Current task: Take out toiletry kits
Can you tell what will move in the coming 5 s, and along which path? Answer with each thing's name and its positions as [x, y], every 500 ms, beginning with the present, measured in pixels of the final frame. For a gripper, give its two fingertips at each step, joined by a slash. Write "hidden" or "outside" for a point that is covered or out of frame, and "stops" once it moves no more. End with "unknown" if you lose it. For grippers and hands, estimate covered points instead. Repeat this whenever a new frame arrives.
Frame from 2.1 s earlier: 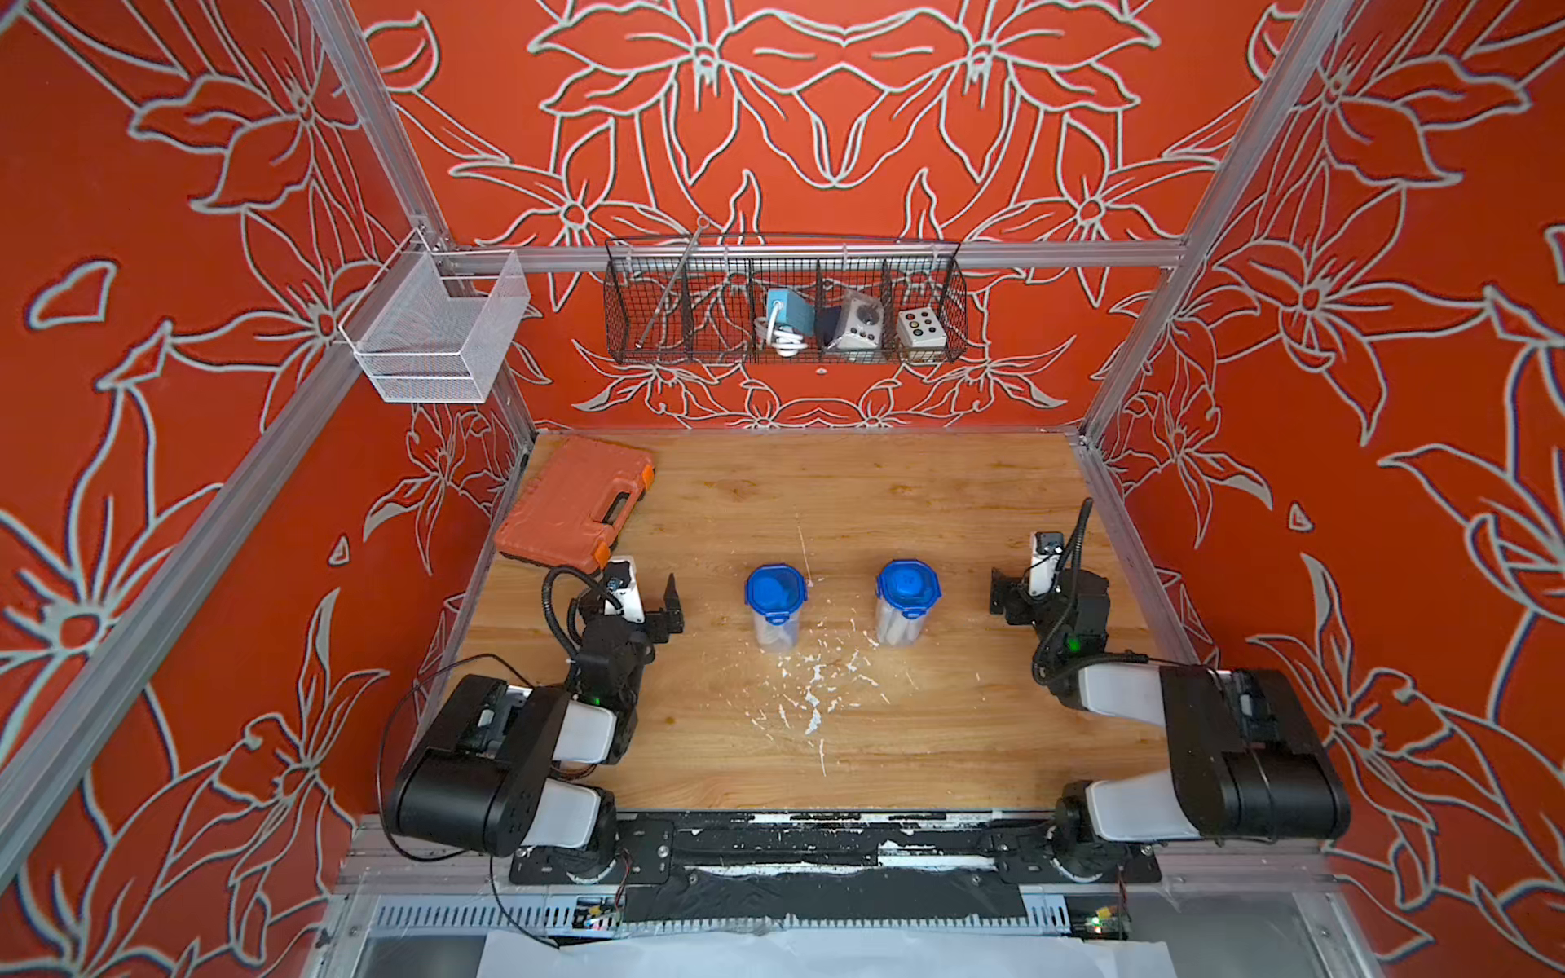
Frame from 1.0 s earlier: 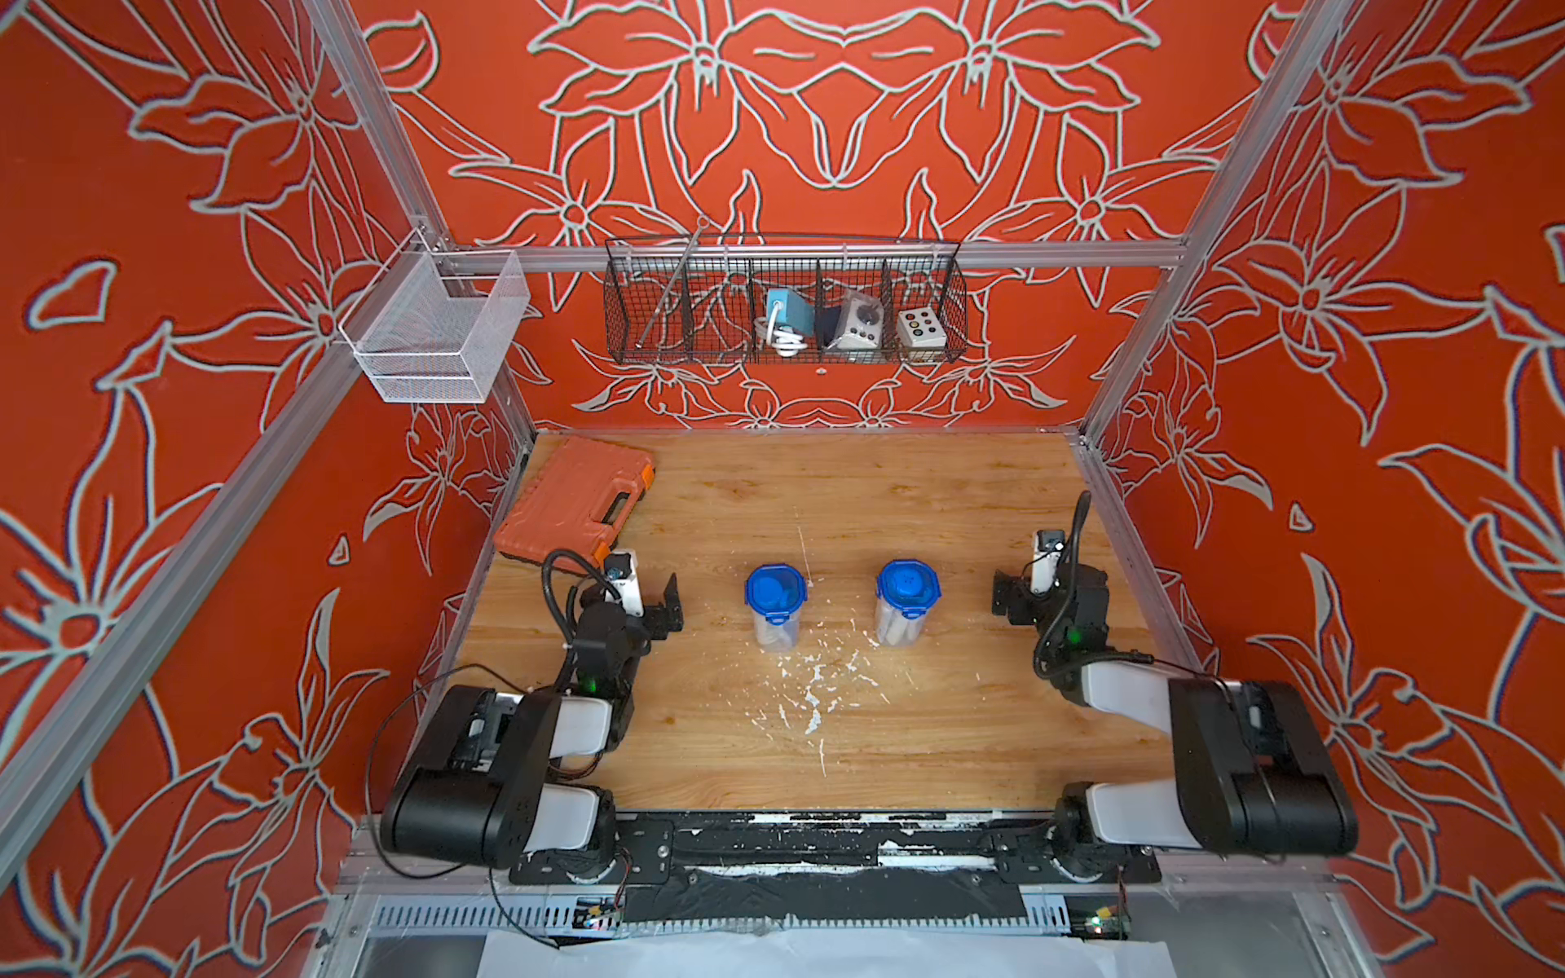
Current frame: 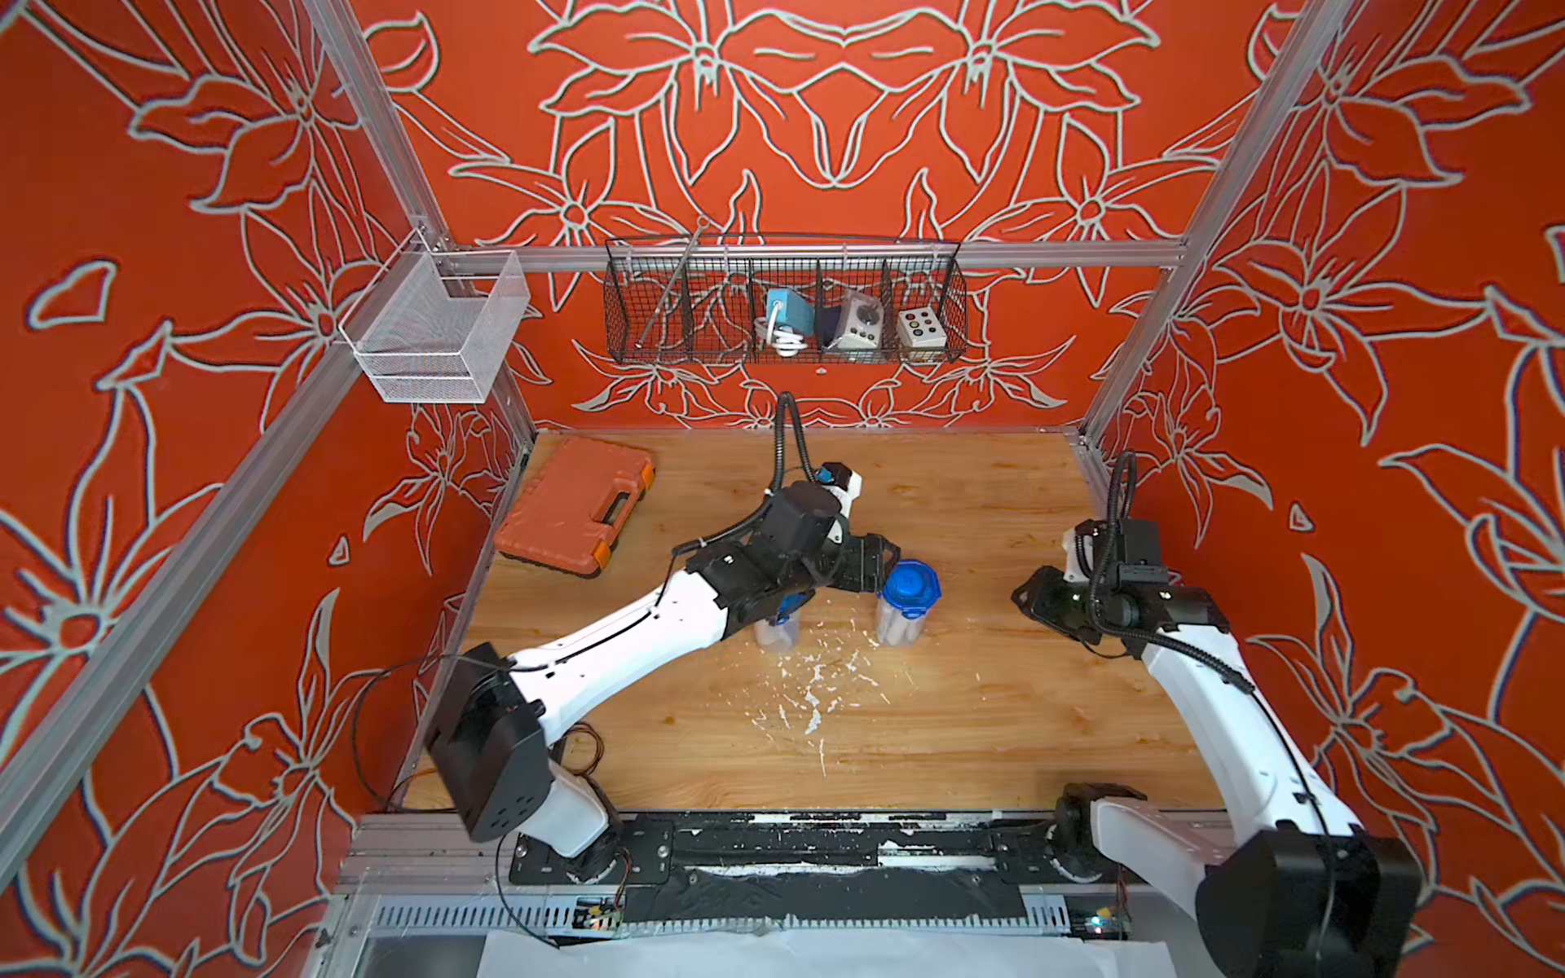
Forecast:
left gripper: [897, 557]/[895, 545] [912, 587]/[910, 570] [917, 587]/[915, 570] [910, 597]/[910, 577] stops
right gripper: [1012, 597]/[1022, 589] [981, 577]/[985, 572] [961, 575]/[966, 570] [956, 587]/[951, 565] [941, 585]/[934, 566] stops

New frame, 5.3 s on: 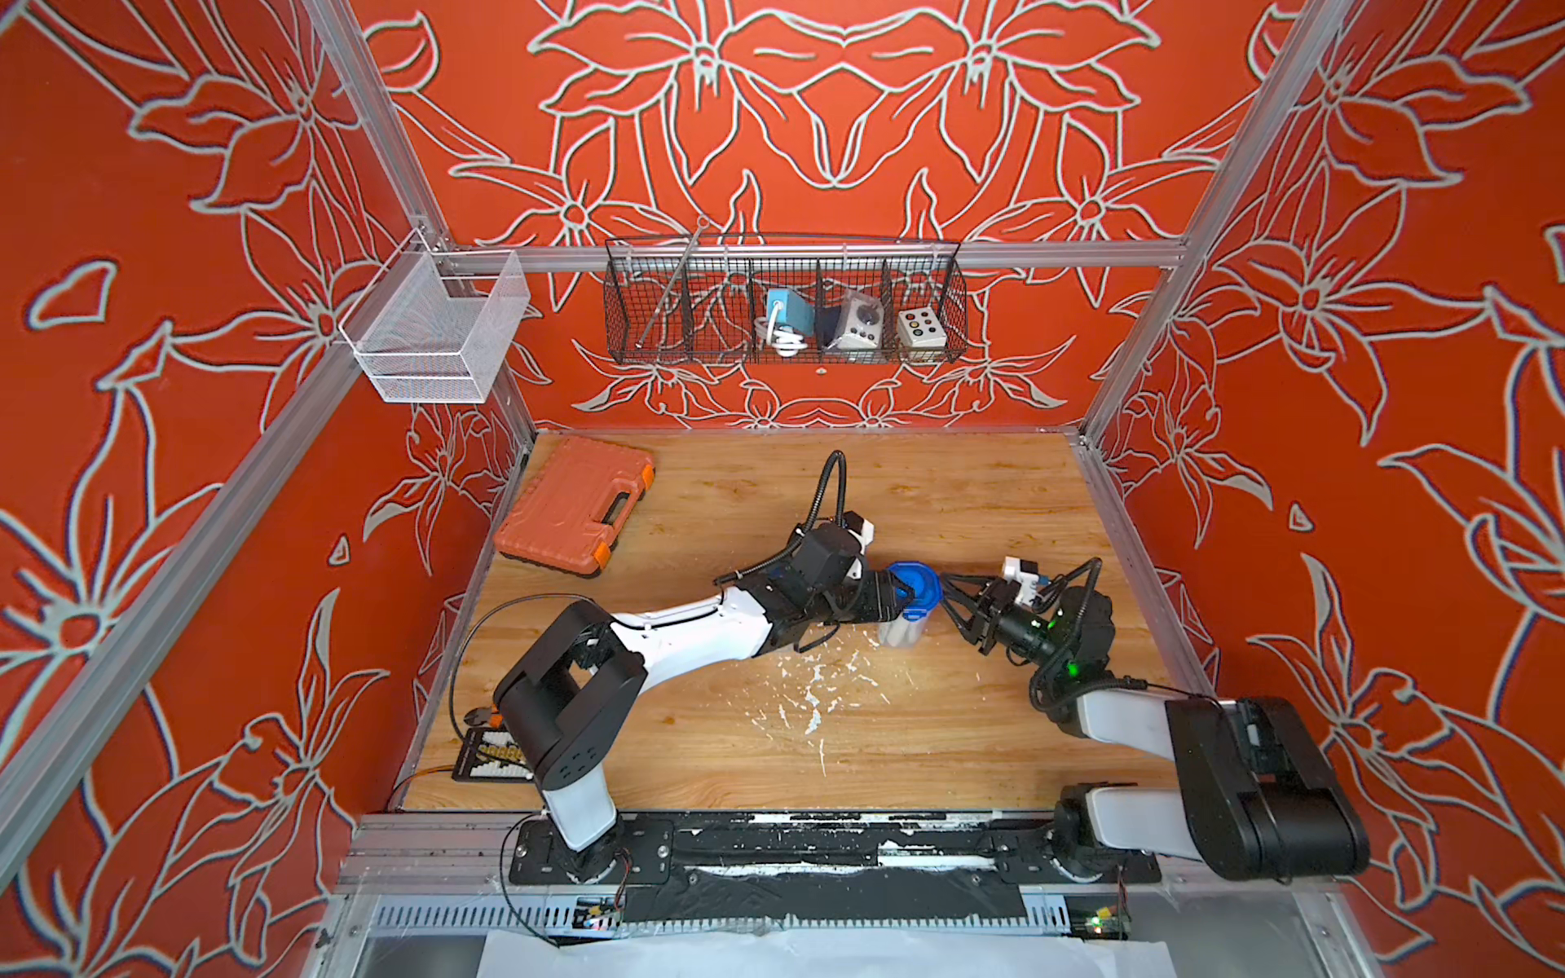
right gripper: [939, 594]/[936, 575] [943, 590]/[940, 576] [946, 587]/[944, 577] [959, 595]/[962, 588] [961, 617]/[964, 611] [944, 601]/[946, 594] [932, 573]/[935, 567] [932, 562]/[934, 557] [932, 562]/[934, 557] [918, 551]/[920, 546] [920, 548]/[923, 543]

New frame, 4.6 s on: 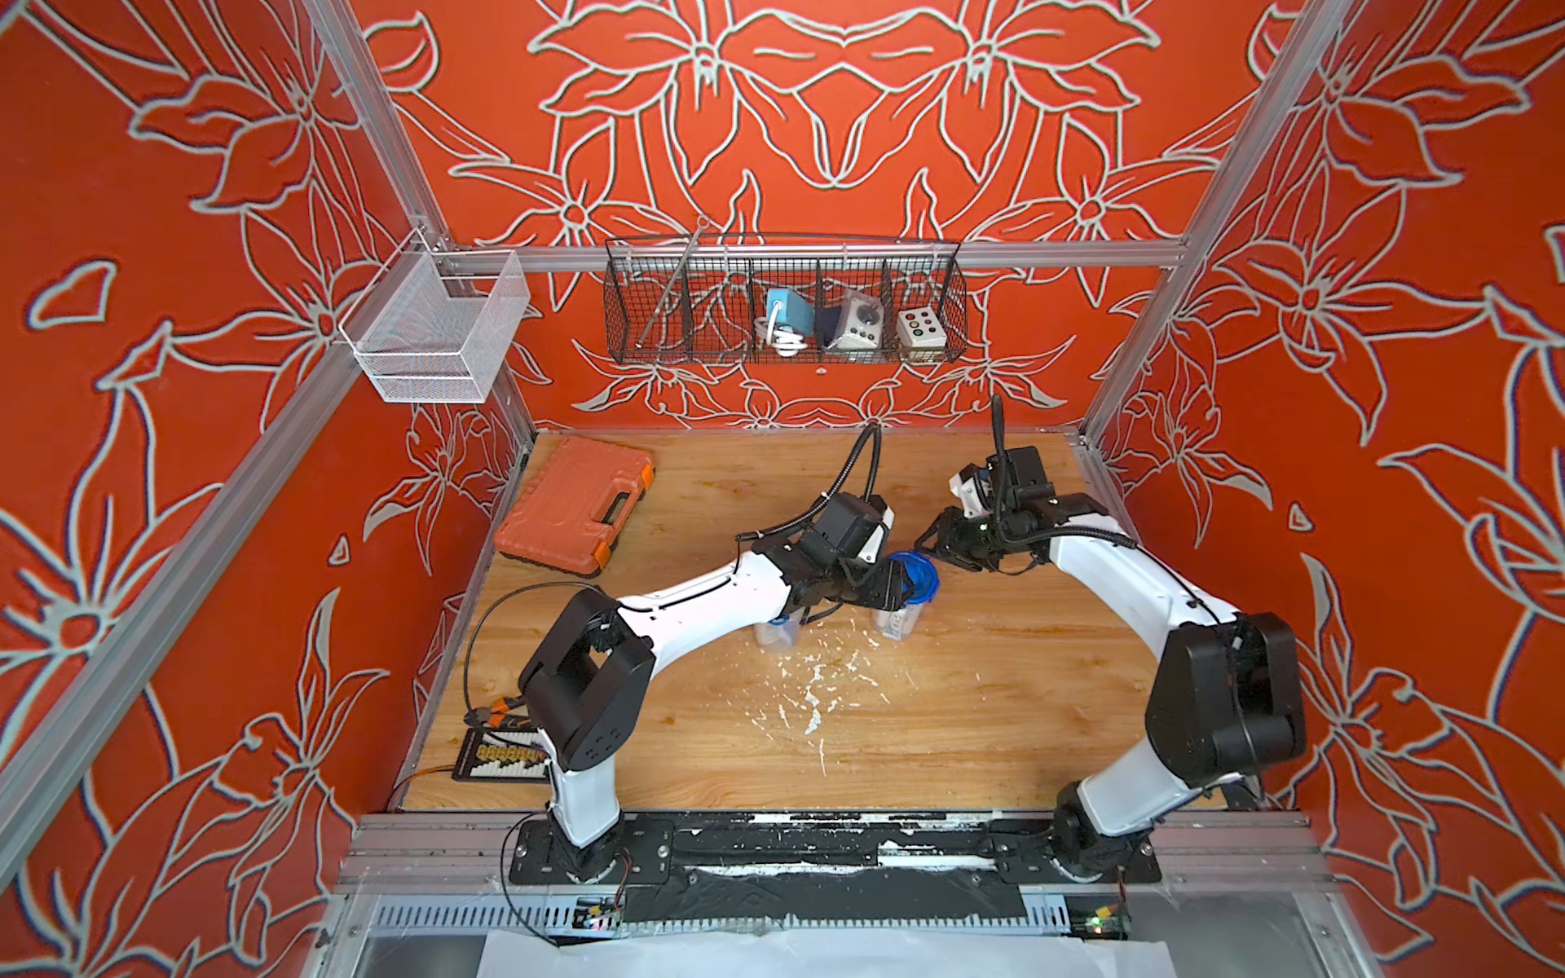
right gripper: [915, 548]/[917, 543] [922, 548]/[924, 543] [926, 556]/[928, 551] [925, 554]/[927, 548] [937, 557]/[938, 549] [938, 567]/[937, 553] [939, 578]/[935, 556] stops

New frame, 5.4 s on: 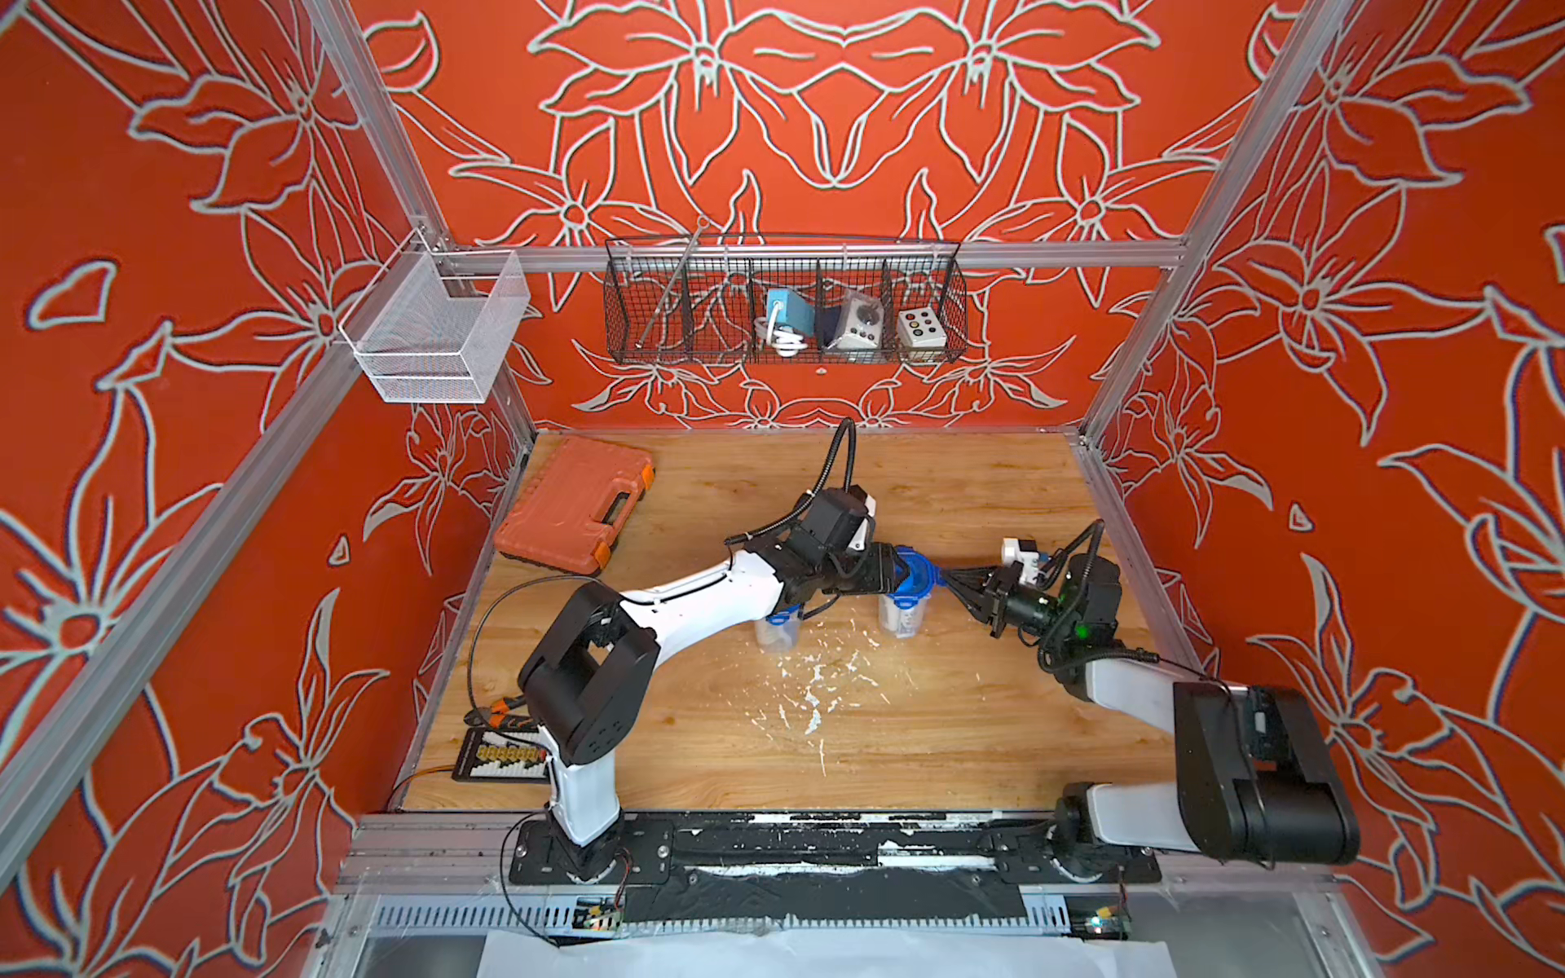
left gripper: [905, 577]/[907, 565] [913, 581]/[914, 567] [922, 576]/[922, 561] [920, 585]/[922, 570] [916, 599]/[920, 582] [905, 592]/[908, 577] [916, 550]/[916, 536] [904, 556]/[906, 541] [903, 555]/[904, 541] [906, 550]/[907, 536] [909, 544]/[909, 532]
right gripper: [942, 579]/[939, 570] [959, 574]/[957, 562] [962, 613]/[965, 607] [952, 600]/[956, 595] [941, 571]/[944, 566] [947, 567]/[949, 560] [953, 583]/[955, 576] [946, 577]/[948, 570] [943, 571]/[944, 562] [942, 566]/[940, 556] [942, 561]/[937, 549]

